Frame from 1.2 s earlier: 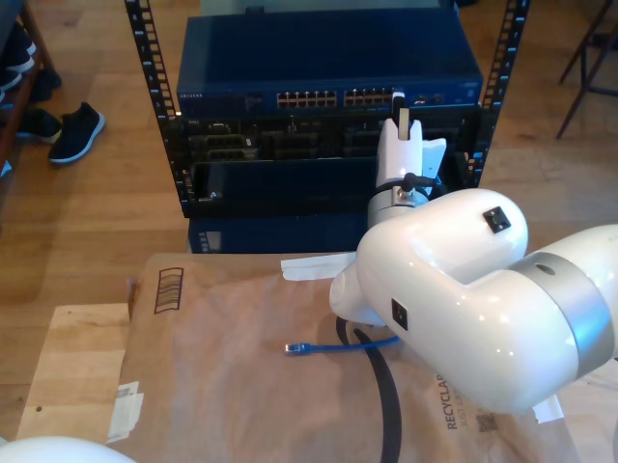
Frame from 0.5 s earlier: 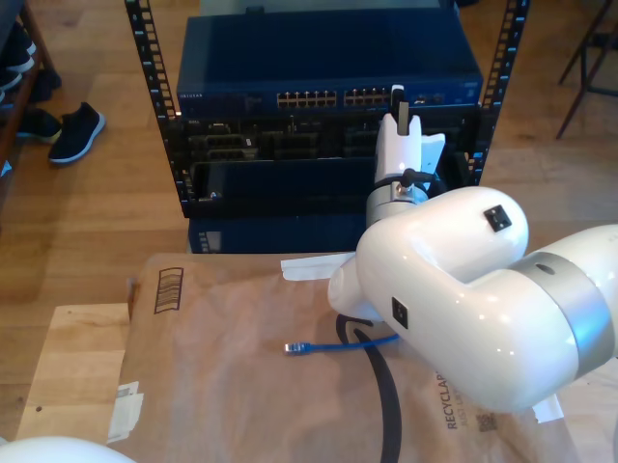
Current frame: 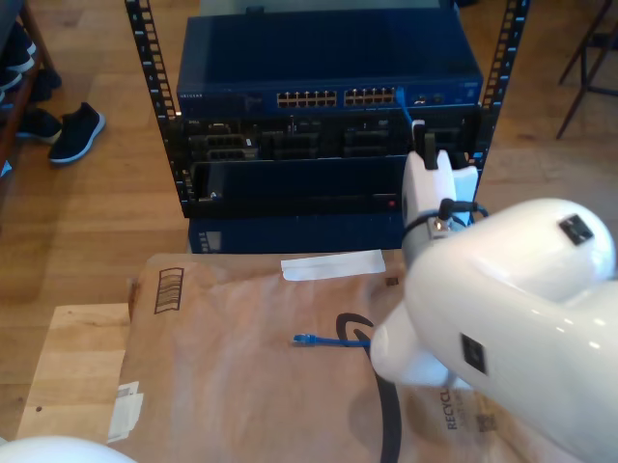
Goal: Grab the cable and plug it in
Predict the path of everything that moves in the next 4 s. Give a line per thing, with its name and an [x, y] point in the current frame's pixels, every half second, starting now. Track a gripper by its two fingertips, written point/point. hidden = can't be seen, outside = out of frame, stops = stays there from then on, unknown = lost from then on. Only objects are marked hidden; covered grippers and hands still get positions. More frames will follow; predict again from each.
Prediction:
robot's right gripper: [419, 136]/[418, 160] [437, 166]/[452, 211] outside outside outside outside outside stops

